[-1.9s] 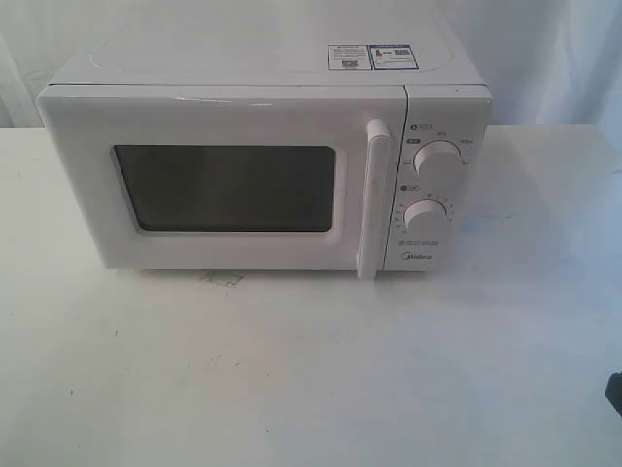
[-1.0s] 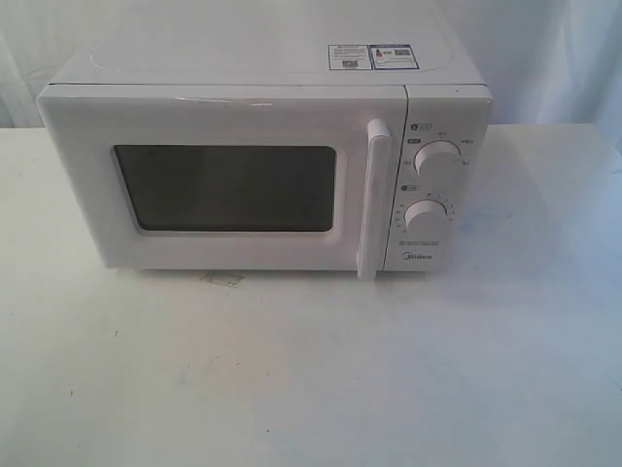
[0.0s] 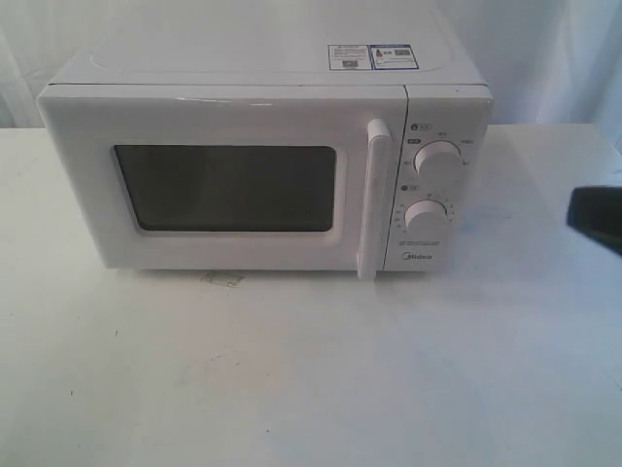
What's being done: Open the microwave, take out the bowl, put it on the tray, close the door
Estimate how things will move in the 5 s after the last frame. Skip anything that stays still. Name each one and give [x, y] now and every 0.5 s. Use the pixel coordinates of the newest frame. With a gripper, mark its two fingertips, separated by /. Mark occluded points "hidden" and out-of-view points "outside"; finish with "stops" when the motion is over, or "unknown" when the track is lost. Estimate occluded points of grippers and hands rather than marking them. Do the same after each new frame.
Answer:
robot's right gripper: [581, 203]/[581, 203] [414, 210]/[414, 210] [413, 213]/[413, 213] [403, 213]/[403, 213] [389, 226]/[408, 210] [364, 218]/[391, 192] [350, 222]/[374, 195] [346, 226]/[367, 198] [353, 221]/[361, 210] [360, 231]/[360, 231] [364, 238]/[364, 237]

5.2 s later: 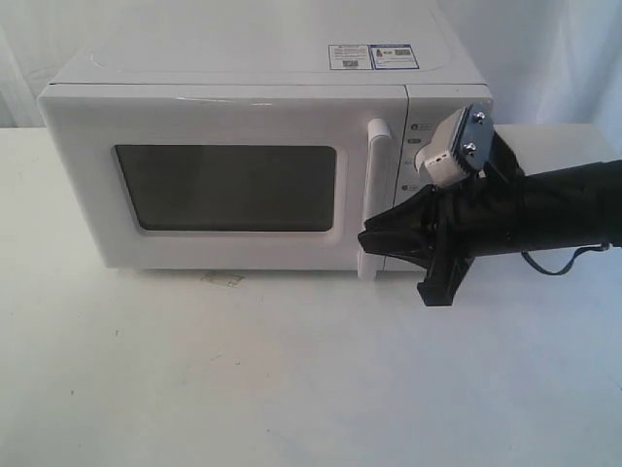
robot's right gripper: [371, 239]/[377, 227] [376, 249]/[393, 213] [378, 225]/[403, 190] [359, 218]/[383, 190] [352, 226]/[375, 200] [348, 226]/[370, 203] [348, 225]/[369, 202] [349, 229]/[369, 205] [348, 227]/[369, 205] [350, 225]/[370, 207] [359, 217]/[372, 208]

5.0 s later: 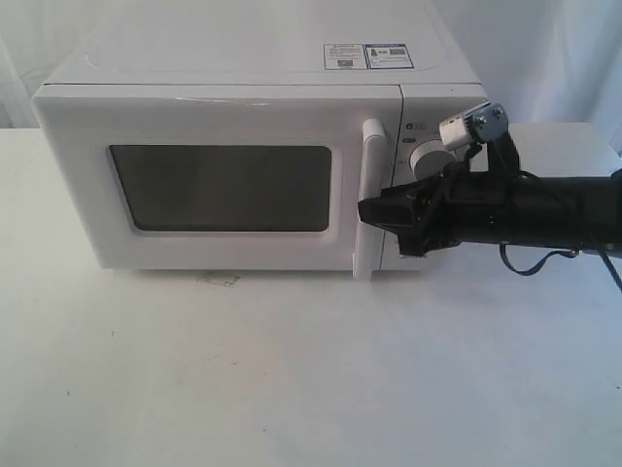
robot's right gripper: [358, 218]/[372, 208] [358, 219]/[367, 212] [366, 224]/[376, 215] [289, 306]/[289, 306] [308, 295]/[308, 295] [355, 230]/[370, 194] [367, 215]/[391, 183] [375, 200]/[402, 170] [367, 190]/[394, 167] [355, 194]/[378, 171] [350, 198]/[372, 178]

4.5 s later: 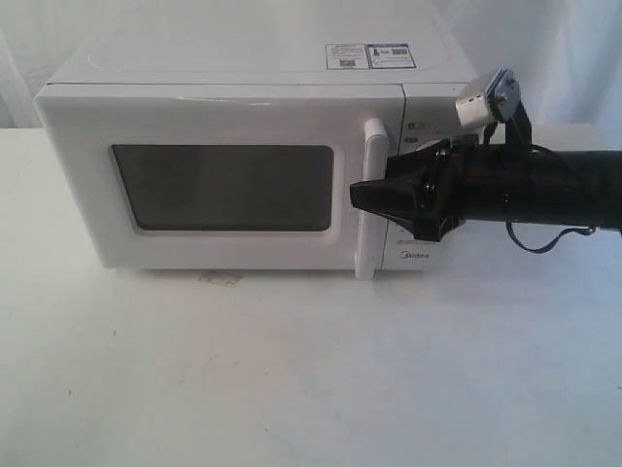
white microwave door: [224, 179] [221, 179] [219, 179] [219, 179] [218, 179] [218, 179] [218, 180] [216, 195] [214, 214] [211, 219] [208, 228]
robot's right gripper: [355, 194]/[378, 171] [350, 198]/[372, 178] [347, 197]/[368, 177] [346, 200]/[366, 180] [342, 205]/[363, 187] [337, 215]/[360, 195] [332, 219]/[356, 198] [332, 223]/[358, 200] [313, 267]/[319, 257] [307, 287]/[329, 247] [314, 336]/[331, 268]

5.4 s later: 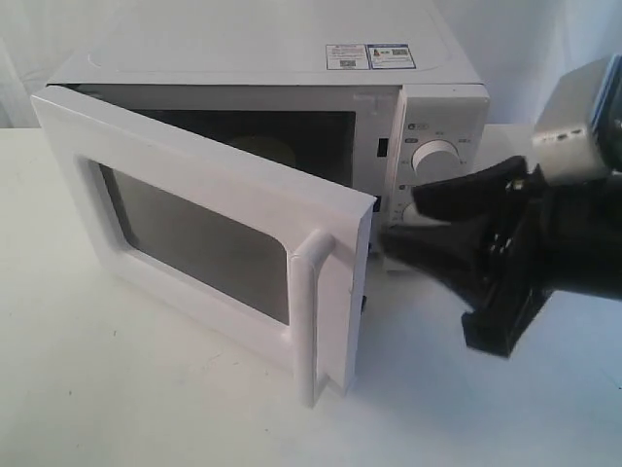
white microwave door: [205, 238] [205, 238] [187, 265] [88, 297] [58, 294] [52, 294] stops
robot's right gripper: [379, 246]/[412, 201] [417, 226]/[417, 226] [323, 246]/[323, 245] [193, 392]/[193, 391] [229, 310]/[238, 286] [245, 259]/[244, 205] [236, 230]/[235, 180] [240, 221]/[240, 173] [242, 212]/[242, 164] [242, 217]/[242, 171] [248, 214]/[249, 169]

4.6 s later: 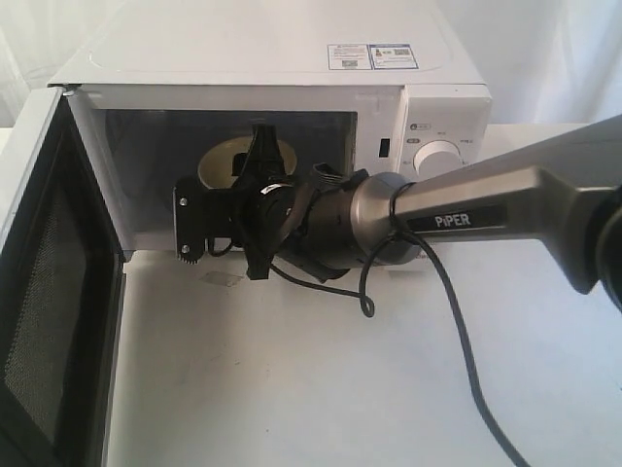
cream bowl: [247, 172] [251, 165] [256, 157] [253, 158] [244, 193] [277, 213] [339, 207] [404, 221] [492, 288] [539, 304] [538, 312]
robot's right gripper: [244, 215]/[245, 169] [246, 212]/[247, 167] [249, 201]/[250, 192] [245, 201]/[246, 197] [220, 243]/[221, 238] [299, 278]/[301, 273] [331, 268]/[334, 263] [309, 255]/[312, 251] [484, 335]/[486, 330] [517, 342]/[519, 338] [513, 353]/[515, 349]

